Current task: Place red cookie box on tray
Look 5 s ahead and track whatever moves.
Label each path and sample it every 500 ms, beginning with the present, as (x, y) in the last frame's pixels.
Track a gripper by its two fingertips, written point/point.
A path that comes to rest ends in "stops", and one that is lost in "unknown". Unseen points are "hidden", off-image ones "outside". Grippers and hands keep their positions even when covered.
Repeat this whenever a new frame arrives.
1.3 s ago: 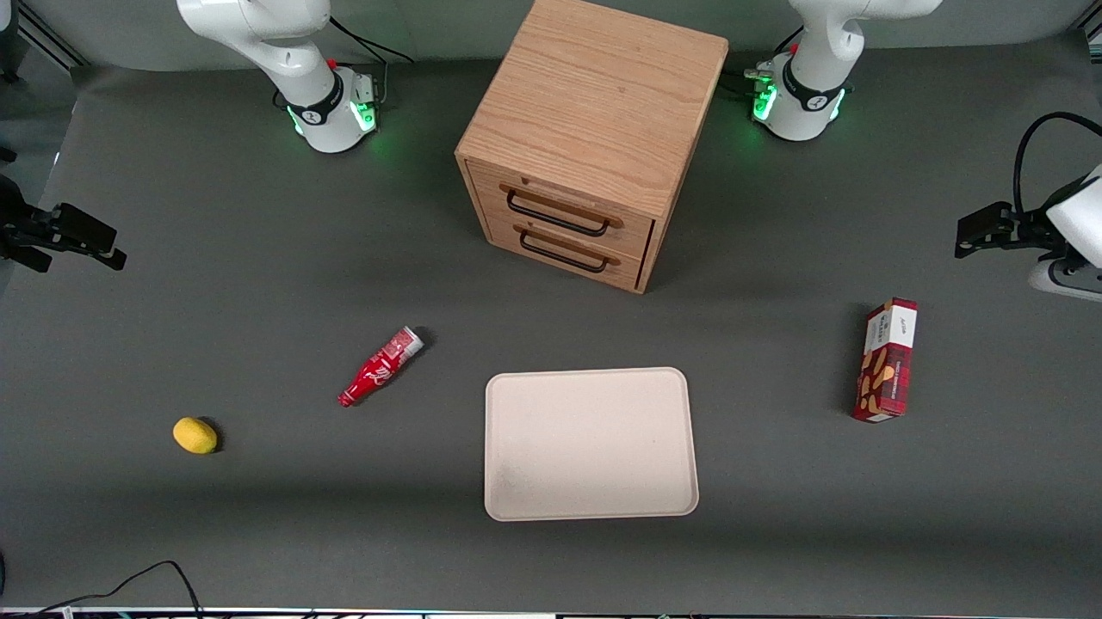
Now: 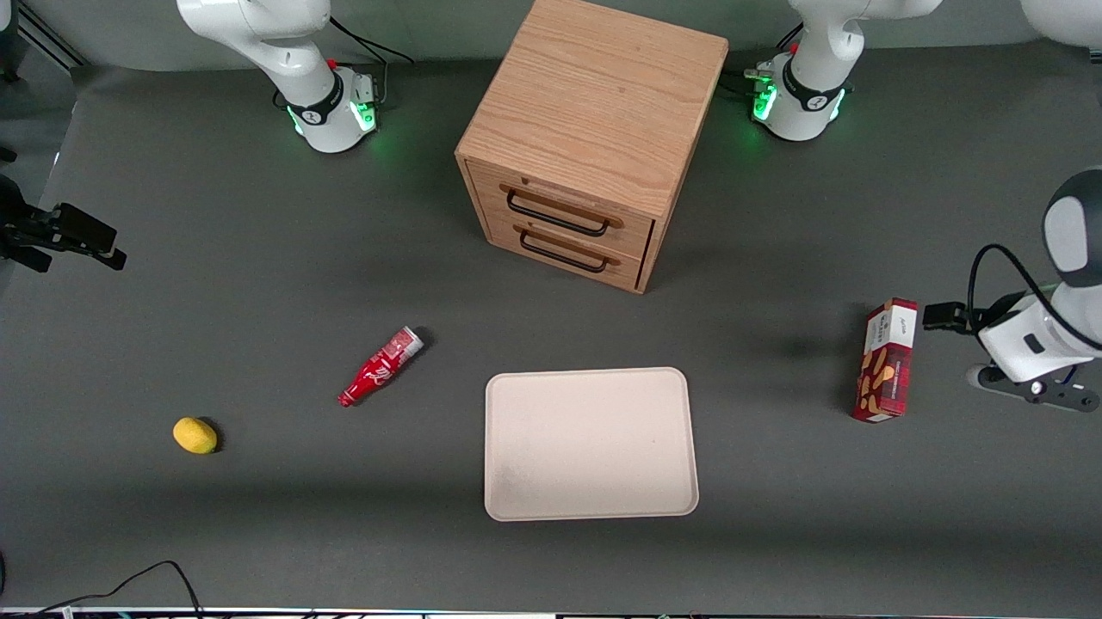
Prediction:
red cookie box: (887, 359) (887, 359) (887, 359) (887, 359) (887, 359) (888, 358) (934, 314) (986, 253) (857, 307) (729, 362) (673, 402)
gripper: (928, 326)/(992, 341) (897, 347)/(950, 364) (875, 364)/(924, 382) (868, 365)/(913, 381) (877, 371)/(894, 378) (878, 369)/(894, 376) (920, 328)/(938, 337) (970, 270)/(992, 280) (858, 304)/(881, 311) (700, 376)/(721, 378) (657, 422)/(675, 423)

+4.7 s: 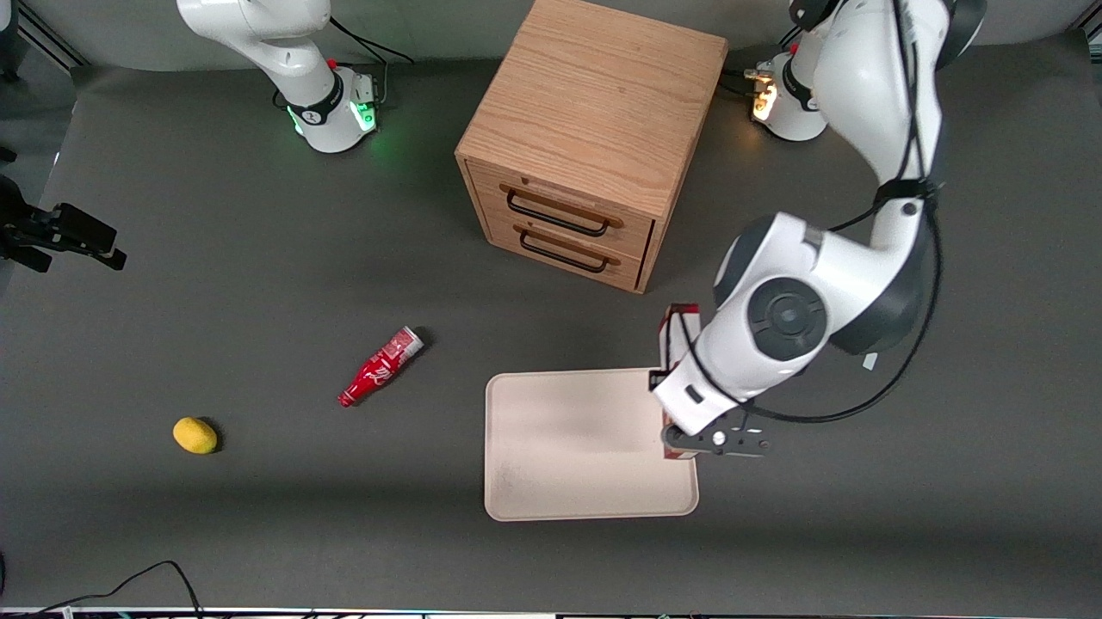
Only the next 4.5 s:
red cookie box: (682, 382) (668, 414) (664, 427) stops
gripper: (670, 400)/(690, 401) (656, 430)/(674, 431) (654, 443)/(671, 444) (655, 448)/(672, 449) (644, 449)/(684, 451) (639, 448)/(690, 451) (648, 415)/(703, 418) (705, 370)/(770, 374) (812, 331)/(879, 342) (913, 285)/(983, 293)

